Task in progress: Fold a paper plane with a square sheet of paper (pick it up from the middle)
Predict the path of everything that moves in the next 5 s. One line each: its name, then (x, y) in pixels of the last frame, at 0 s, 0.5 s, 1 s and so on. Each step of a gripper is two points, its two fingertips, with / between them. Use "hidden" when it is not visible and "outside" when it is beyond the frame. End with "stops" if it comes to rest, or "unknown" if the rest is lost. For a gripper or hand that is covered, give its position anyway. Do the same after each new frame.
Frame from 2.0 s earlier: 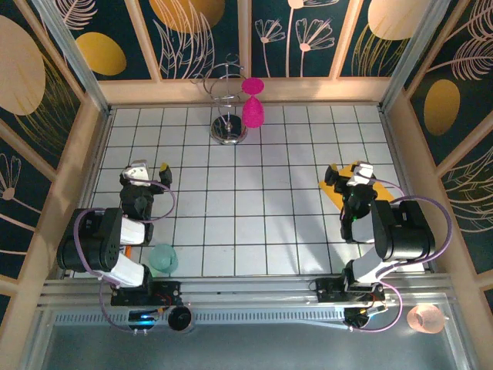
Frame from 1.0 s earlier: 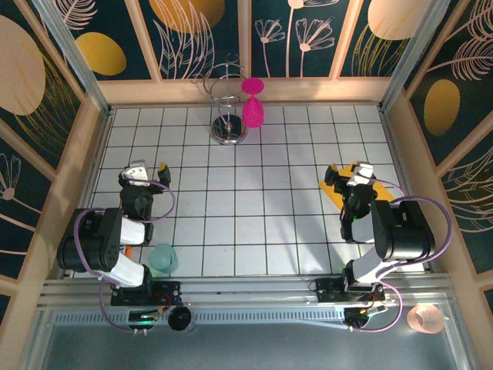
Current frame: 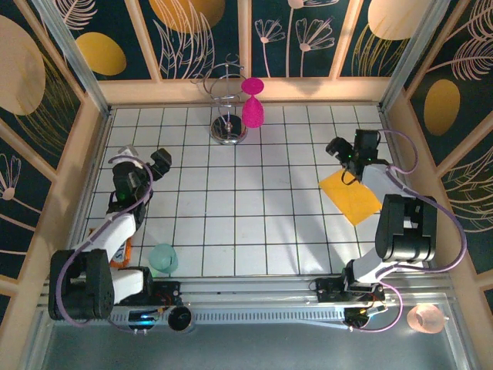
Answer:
orange square paper sheet: (356, 192) (349, 191) (343, 190) (317, 194) (278, 200) (278, 200) (257, 190) (257, 190) (257, 190) (256, 189) (252, 190)
robot's left gripper: (143, 163)/(162, 151) (180, 165)/(196, 153) (209, 174)/(227, 165) (212, 174)/(230, 166) (213, 174)/(230, 166) (225, 176)/(242, 169) (219, 180)/(237, 173) (233, 181)/(247, 176) (238, 186)/(252, 181) stops
robot's right gripper: (333, 147)/(351, 163) (340, 159)/(355, 176) (337, 166)/(351, 182) (271, 178)/(288, 187) (268, 167)/(285, 177) (283, 187)/(298, 198) (260, 175)/(274, 182) (268, 174)/(278, 179) (269, 182)/(277, 186) (267, 182)/(274, 185) (261, 184)/(266, 187)

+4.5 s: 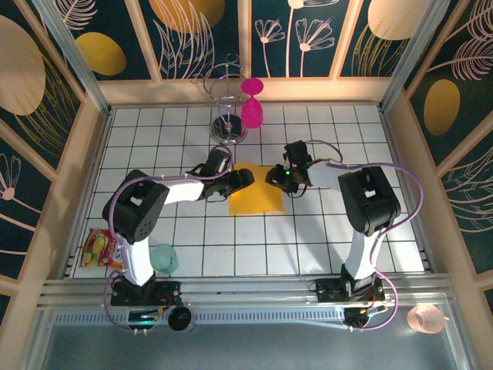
orange square paper sheet: (256, 189) (252, 190) (247, 191) (247, 182) (250, 166) (250, 163) (250, 168) (250, 173) (257, 166) (249, 178) (247, 181)
robot's left gripper: (239, 188)/(252, 181) (238, 187)/(252, 180) (238, 188)/(248, 182) (236, 172)/(242, 170) (240, 152)/(243, 149) (243, 158)/(245, 155) (239, 164)/(242, 161) (231, 173)/(240, 165) (212, 172)/(228, 162) (212, 184)/(227, 175) (225, 187)/(237, 179)
robot's right gripper: (267, 182)/(274, 185) (261, 184)/(266, 187) (255, 185)/(260, 188) (276, 164)/(283, 173) (264, 156)/(270, 164) (257, 160)/(260, 165) (260, 163)/(261, 165) (265, 166)/(265, 166) (258, 156)/(258, 156) (248, 172)/(248, 172) (252, 176)/(252, 176)

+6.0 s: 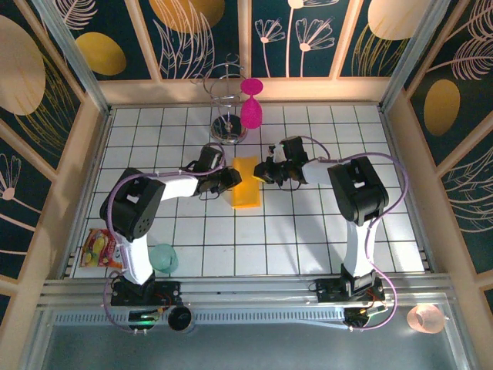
robot's right gripper: (252, 174)/(253, 175) (270, 162)/(273, 164) (272, 166)/(275, 168) (270, 168)/(273, 170) (267, 170)/(270, 171) (265, 172)/(268, 173) (261, 175)/(263, 176) (254, 178)/(256, 179) (251, 180)/(251, 180) (252, 184)/(252, 184) (252, 185)/(252, 185)

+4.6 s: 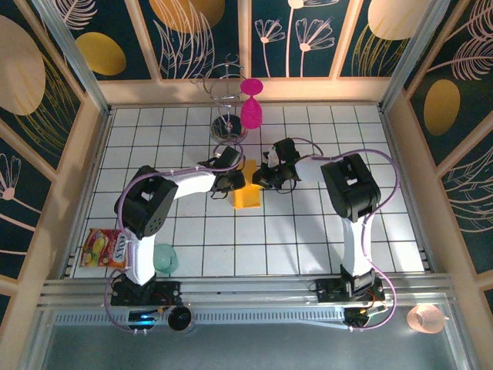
robot's left gripper: (229, 187)/(238, 185) (225, 184)/(236, 181) (246, 179)/(247, 179) (247, 188)/(247, 188) (241, 191)/(241, 191) (232, 190)/(232, 190) (244, 182)/(244, 182) (241, 186)/(241, 186) (224, 184)/(224, 184) (245, 179)/(245, 179) (224, 176)/(224, 176)

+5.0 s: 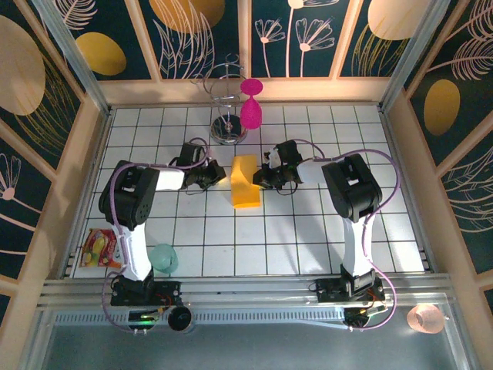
orange square paper sheet: (245, 181) (240, 180) (236, 179) (223, 174) (225, 175) (233, 184) (246, 200) stops
robot's left gripper: (225, 176)/(225, 176) (243, 173)/(243, 173) (239, 173)/(239, 173) (219, 165)/(219, 165) (221, 171)/(221, 171) (233, 182)/(233, 182) (244, 196)/(244, 196) (244, 196)/(244, 196) (246, 185)/(246, 184) (245, 187)/(246, 187) (239, 191)/(240, 190)
robot's right gripper: (254, 187)/(254, 187) (254, 187)/(254, 187) (254, 187)/(254, 187) (254, 187)/(254, 187) (253, 185)/(254, 185) (265, 183)/(265, 183) (254, 191)/(254, 191) (253, 196)/(253, 196) stops

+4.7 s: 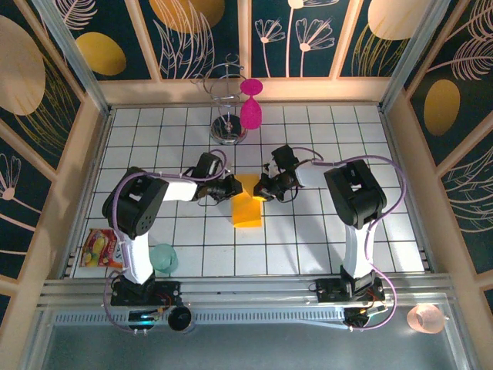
orange square paper sheet: (246, 200) (246, 200) (246, 200) (246, 200) (246, 200) (246, 200) (245, 197) (245, 192) stops
robot's left gripper: (241, 191)/(242, 191) (233, 187)/(234, 187) (242, 179)/(243, 179) (239, 181)/(240, 181) (223, 171)/(224, 171) (240, 181)/(240, 180) (219, 168)/(220, 167) (238, 187)/(239, 186) (240, 202)/(241, 201) (231, 209)/(231, 209) (234, 201)/(234, 201)

